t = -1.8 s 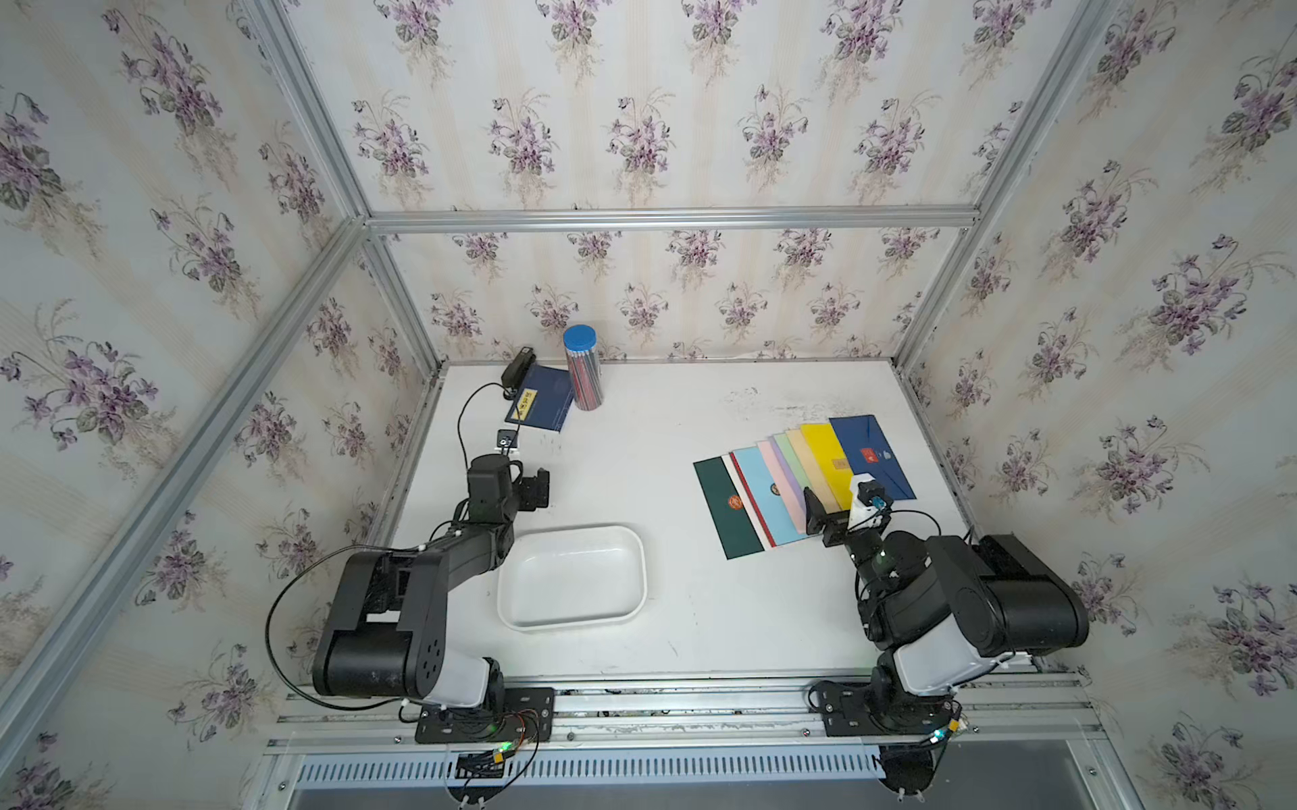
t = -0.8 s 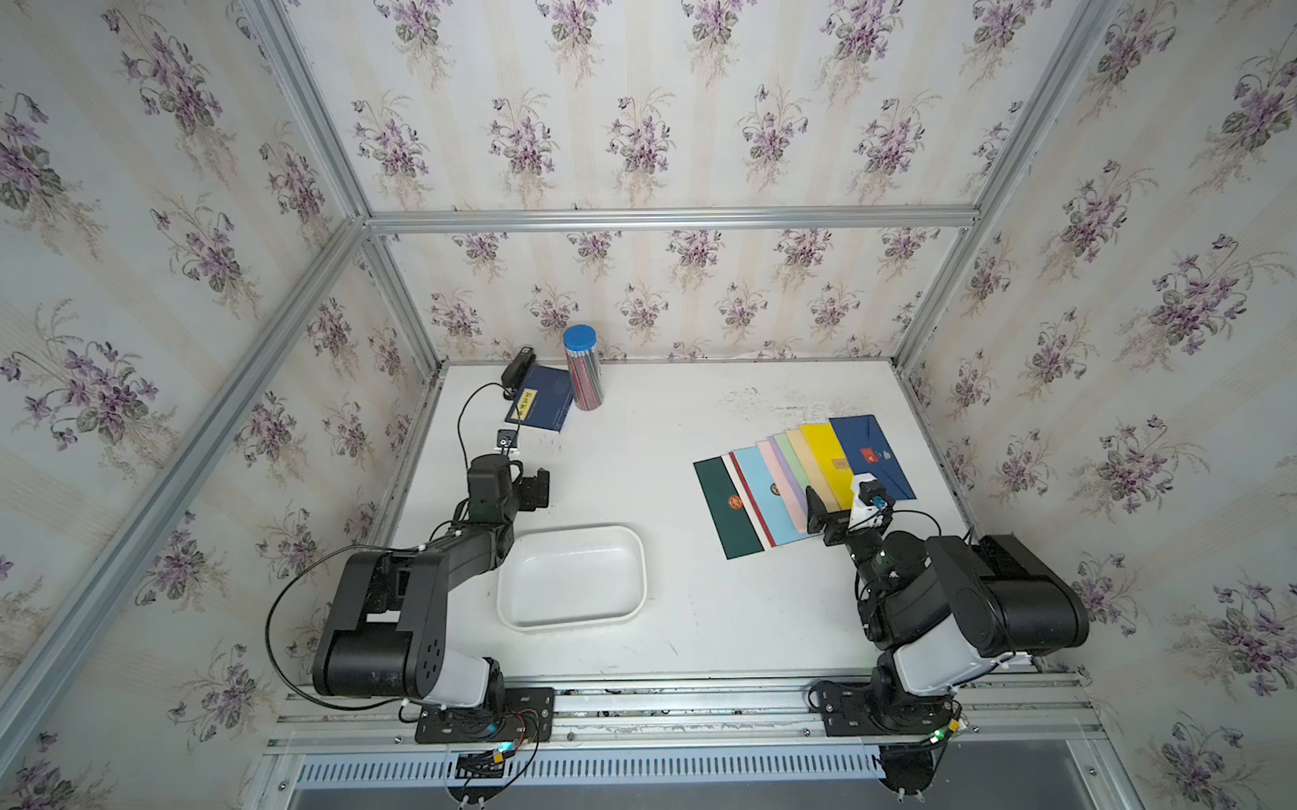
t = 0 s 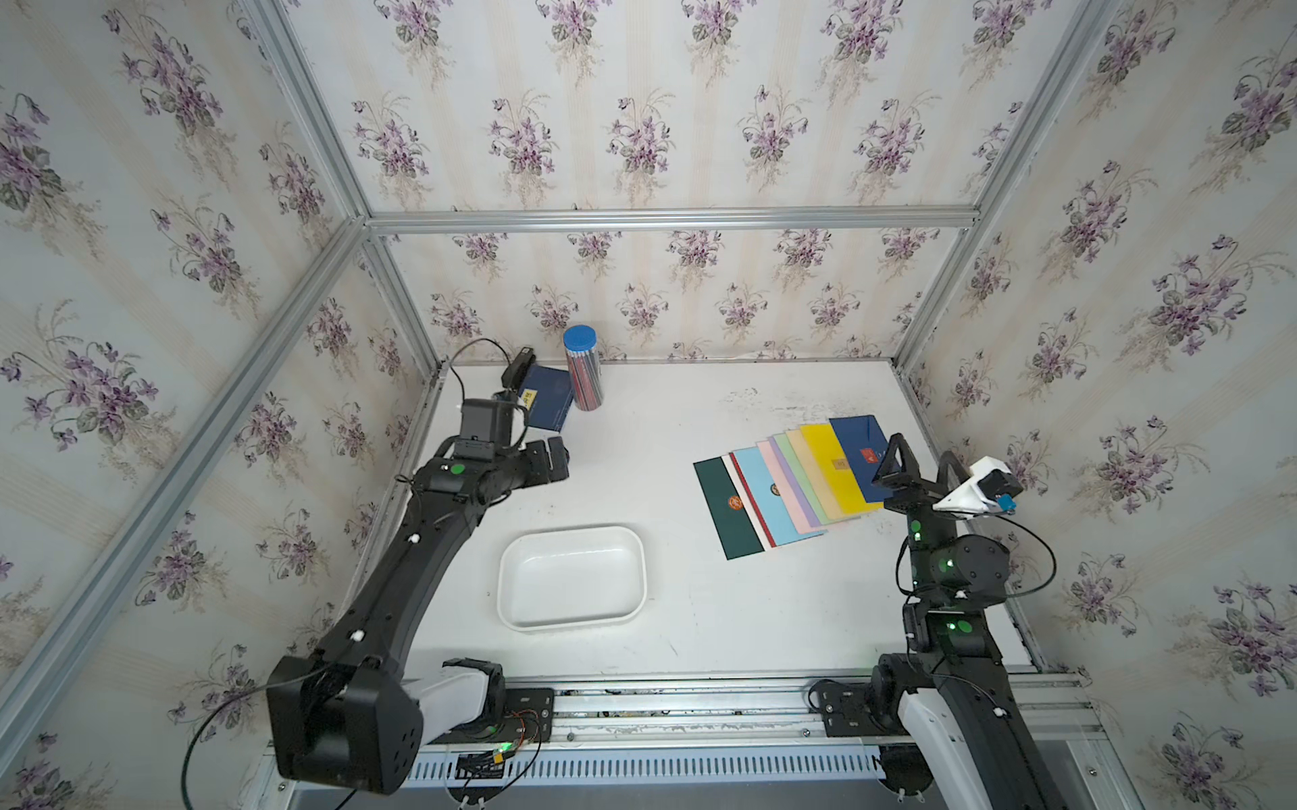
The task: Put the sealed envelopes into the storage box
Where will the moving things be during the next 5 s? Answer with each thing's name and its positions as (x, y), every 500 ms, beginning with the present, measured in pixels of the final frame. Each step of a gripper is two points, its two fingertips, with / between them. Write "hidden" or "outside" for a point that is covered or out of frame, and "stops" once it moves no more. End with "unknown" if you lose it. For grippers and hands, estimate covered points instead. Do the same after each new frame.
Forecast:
white storage box: (574, 575) (574, 575) (578, 565) (598, 516) (606, 492) stops
dark green envelope: (732, 504) (732, 504) (732, 504) (732, 504) (732, 504) (732, 504) (732, 504) (723, 524) (702, 572) (714, 582) (721, 588)
robot's left gripper: (518, 466)/(567, 456) (585, 567)/(636, 574) (637, 562)/(660, 566) (667, 511)/(669, 511) (658, 484)/(694, 489) (600, 491)/(654, 499) (542, 564)/(597, 568) (553, 598)/(605, 602) (568, 609)/(617, 612) (612, 628)/(651, 633) (662, 617)/(695, 620)
robot's right gripper: (896, 435)/(943, 452) (838, 491)/(874, 507) (842, 497)/(877, 513) (838, 503)/(870, 520) (837, 499)/(869, 515) (792, 481)/(820, 490) (743, 462)/(771, 466) (702, 505)/(726, 507) (679, 581)/(702, 578) (736, 578)/(761, 582) (723, 573)/(745, 576)

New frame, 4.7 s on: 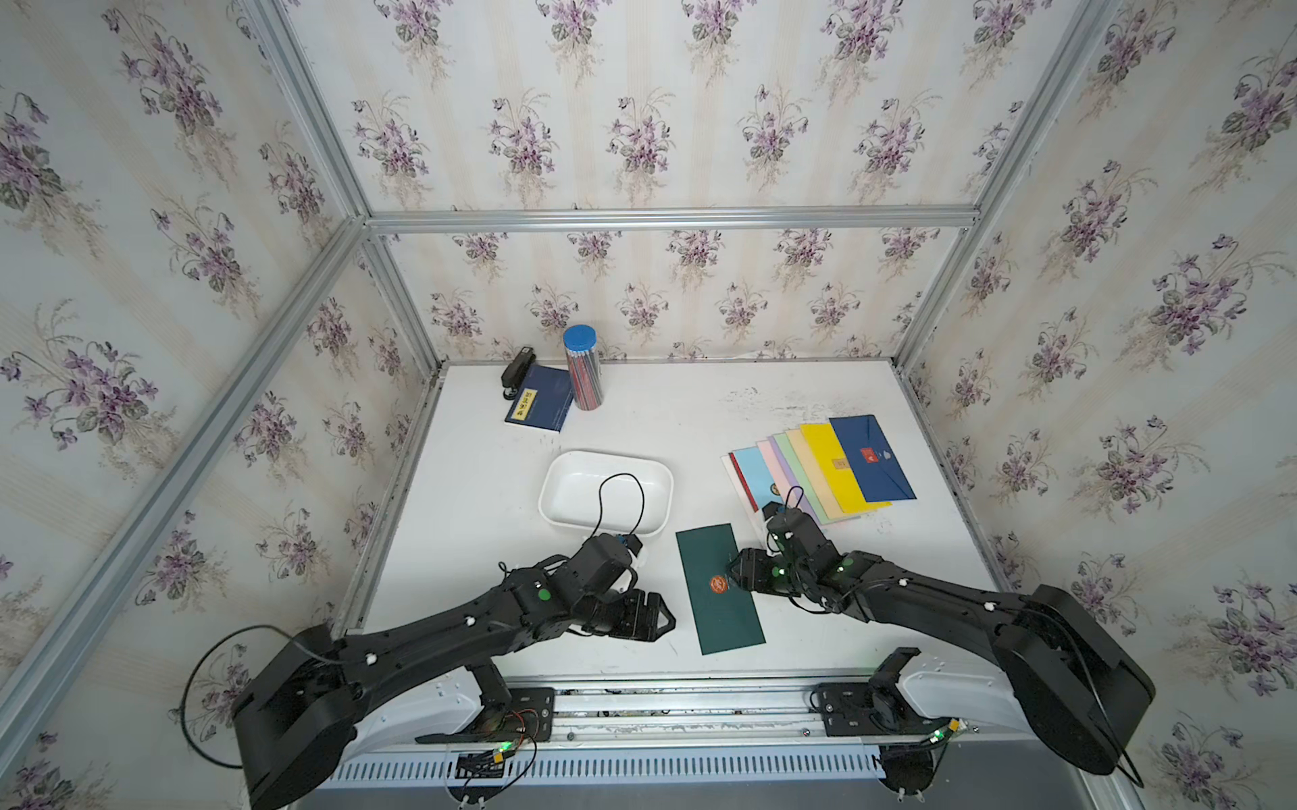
robot's left gripper: (637, 623)/(673, 626) (676, 614)/(708, 617) (693, 610)/(723, 612) (698, 607)/(727, 609) (723, 620)/(752, 627) (743, 620)/(781, 636) (695, 561)/(737, 579) (680, 555)/(721, 574) (683, 554)/(724, 572) (674, 594)/(716, 610) (654, 603)/(699, 614)
robot's right gripper: (729, 573)/(753, 577) (719, 574)/(740, 578) (718, 576)/(737, 581) (724, 580)/(740, 589) (741, 557)/(760, 566) (727, 526)/(744, 533) (769, 550)/(790, 559) (779, 578)/(802, 591) (779, 578)/(802, 591) (764, 548)/(788, 559) (775, 548)/(801, 558)

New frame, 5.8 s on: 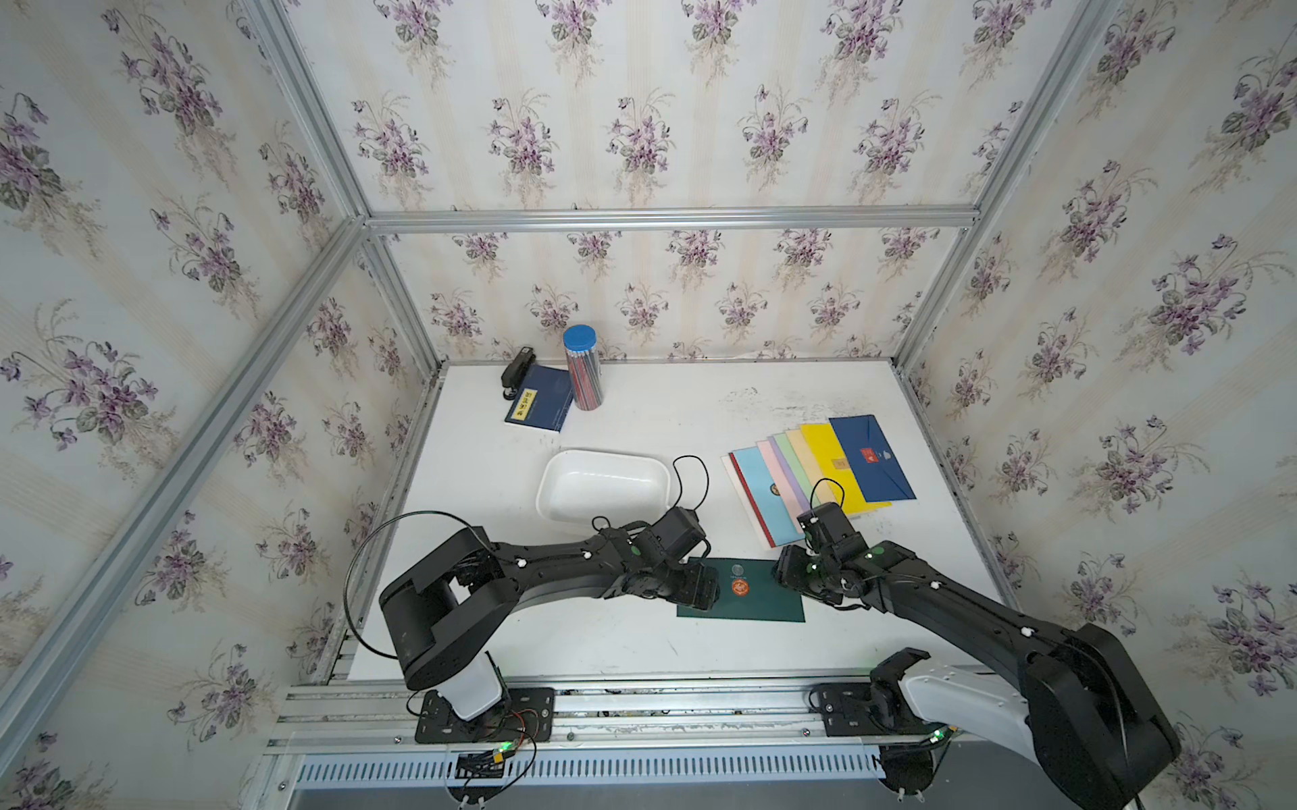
dark green envelope: (740, 589) (737, 585) (734, 580) (736, 579) (733, 573) (711, 553) (686, 539) (681, 545) (657, 470) (613, 455) (626, 481)
robot's left gripper: (674, 588)/(717, 598) (673, 594)/(715, 602) (680, 587)/(719, 593) (692, 575)/(725, 583) (705, 577)/(711, 578) (678, 549)/(678, 550) (660, 545)/(660, 545) (653, 547)/(656, 552) (503, 522)/(564, 532) (472, 531)/(536, 530) (478, 529)/(541, 531)
robot's right gripper: (775, 577)/(802, 588) (767, 572)/(793, 582) (764, 570)/(789, 581) (761, 569)/(785, 579) (759, 566)/(783, 577) (745, 517)/(774, 511) (700, 557)/(710, 503) (691, 535)/(692, 533) (660, 469)/(660, 468) (601, 462)/(602, 460) (640, 495)/(640, 494)

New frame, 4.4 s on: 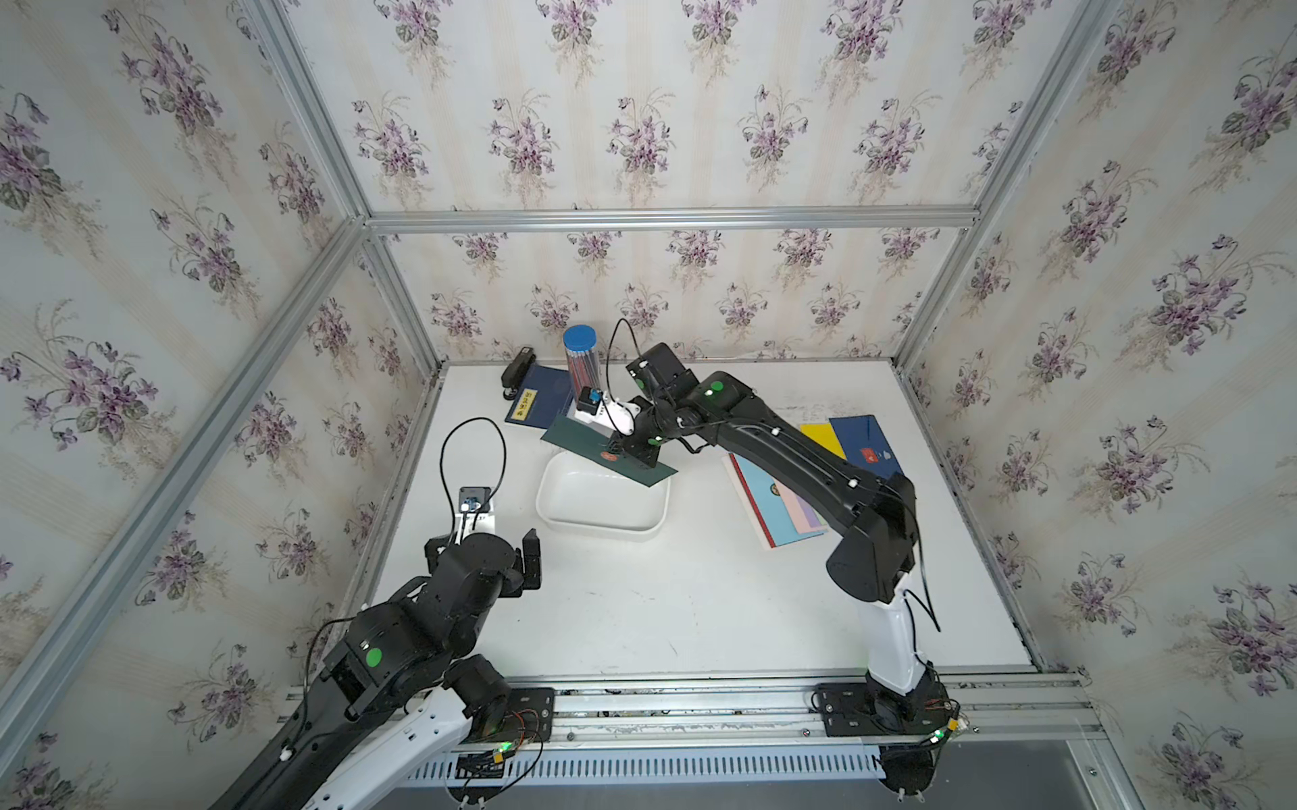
white storage box: (606, 492) (621, 496) (636, 500) stops
dark green envelope: (610, 450) (623, 476) (636, 502) stops
robot's right gripper: (608, 450)/(609, 449) (636, 495)/(636, 494) (634, 505)/(635, 503) (629, 505)/(630, 491) (628, 485)/(631, 459) (620, 430)/(633, 403) (633, 427)/(647, 423) (590, 431)/(599, 429) (589, 457)/(594, 456) (585, 435)/(595, 432) (708, 425)/(728, 424)

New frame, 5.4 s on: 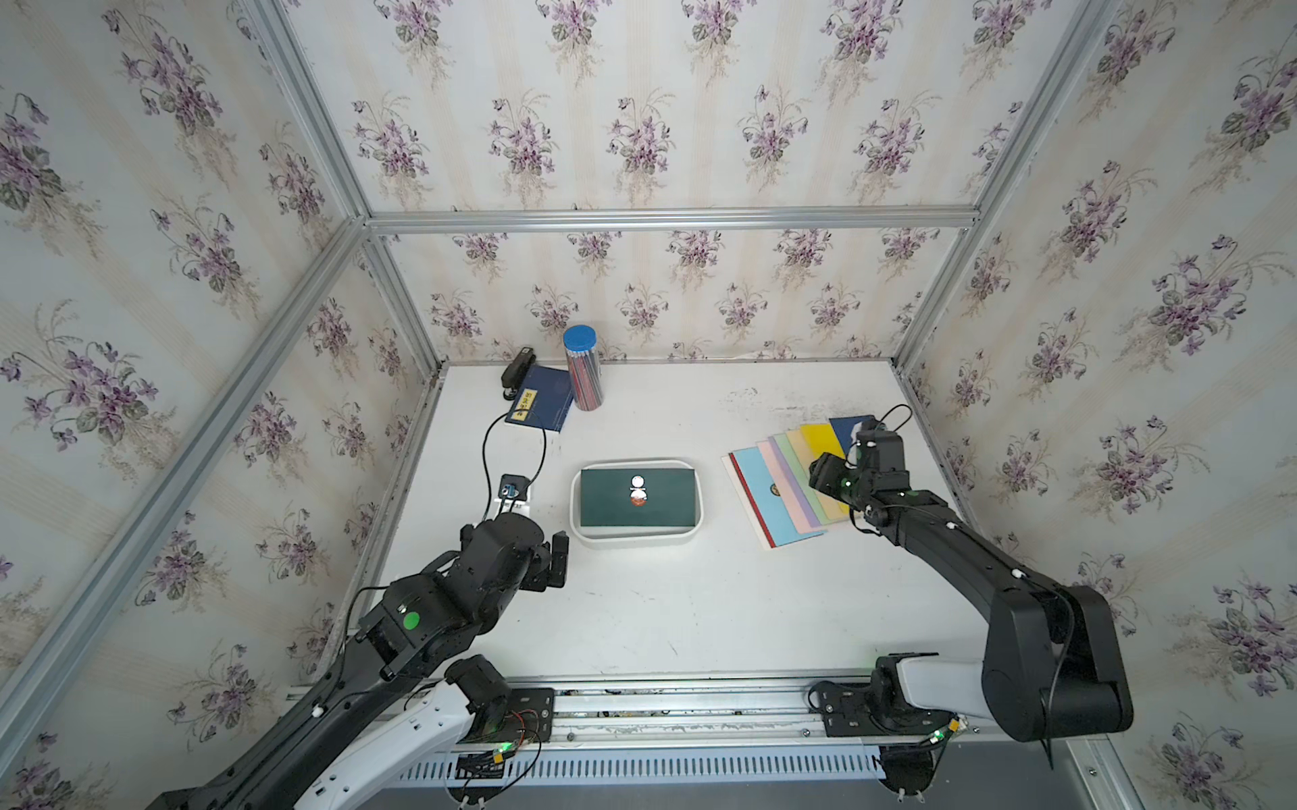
navy blue envelope: (871, 458) (871, 458) (821, 469) (777, 488) (762, 533) (764, 549) (764, 549) (764, 548) (767, 546) (770, 539) (764, 518)
yellow envelope: (837, 466) (837, 466) (799, 483) (762, 504) (739, 536) stops
tan envelope: (825, 474) (825, 474) (792, 492) (760, 514) (737, 544) stops
light green envelope: (811, 478) (811, 478) (784, 496) (756, 517) (733, 546) stops
pink envelope: (796, 484) (796, 484) (775, 500) (752, 519) (727, 548) stops
light blue envelope: (778, 492) (778, 492) (764, 506) (745, 522) (719, 548) stops
red envelope: (770, 494) (770, 494) (757, 508) (739, 524) (713, 548) stops
robot's left gripper: (503, 529)/(564, 536) (508, 529)/(567, 538) (510, 530)/(570, 540) (514, 532)/(573, 544) (540, 540)/(594, 556) (650, 561)/(695, 587) (728, 551)/(757, 565) (726, 566)/(747, 574) (743, 560)/(762, 565) (760, 547)/(766, 548) (757, 523)/(758, 523)
robot's right gripper: (812, 465)/(840, 477) (871, 441)/(894, 463) (826, 439)/(844, 452) (756, 488)/(776, 494) (750, 535)/(768, 542) (791, 544)/(817, 558) (781, 543)/(803, 556) (779, 541)/(801, 554) (776, 538)/(797, 550) (776, 540)/(797, 553) (783, 509)/(806, 519)

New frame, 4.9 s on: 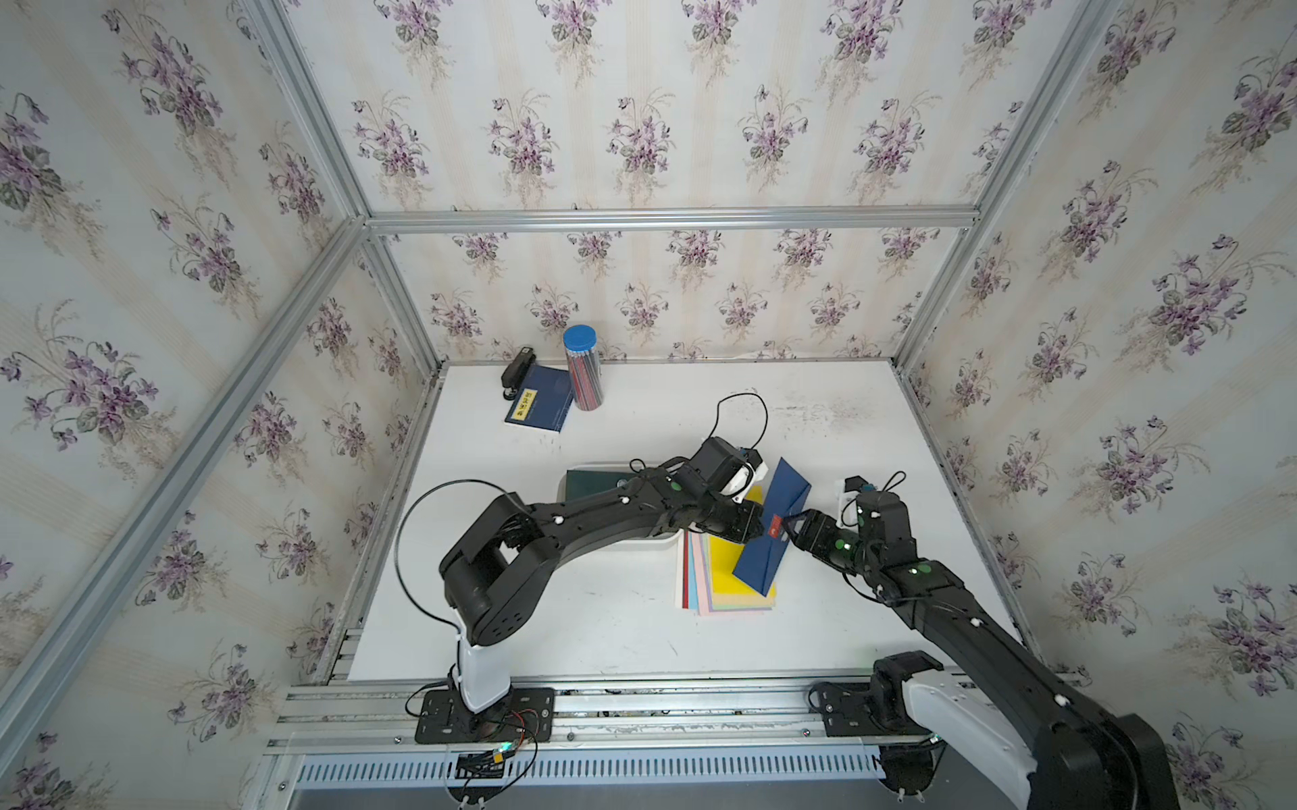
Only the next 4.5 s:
navy blue envelope: (770, 526) (740, 484) (740, 486) (736, 487) (744, 491) (710, 458) (648, 453) (631, 470) (626, 491) (622, 508)
robot's left gripper: (762, 531)/(763, 531) (724, 500)/(724, 500) (723, 503)/(723, 503) (718, 504)/(718, 504) (715, 506)/(716, 506) (647, 478)/(684, 488) (501, 512)/(560, 520) (485, 520)/(547, 528) stops
robot's right gripper: (783, 521)/(806, 535) (775, 505)/(788, 497) (757, 517)/(760, 505) (756, 510)/(762, 495) (758, 507)/(758, 500) (736, 470)/(736, 469) (653, 460)/(653, 459) (629, 480)/(629, 479) (630, 508)/(630, 507) (630, 512)/(630, 500)

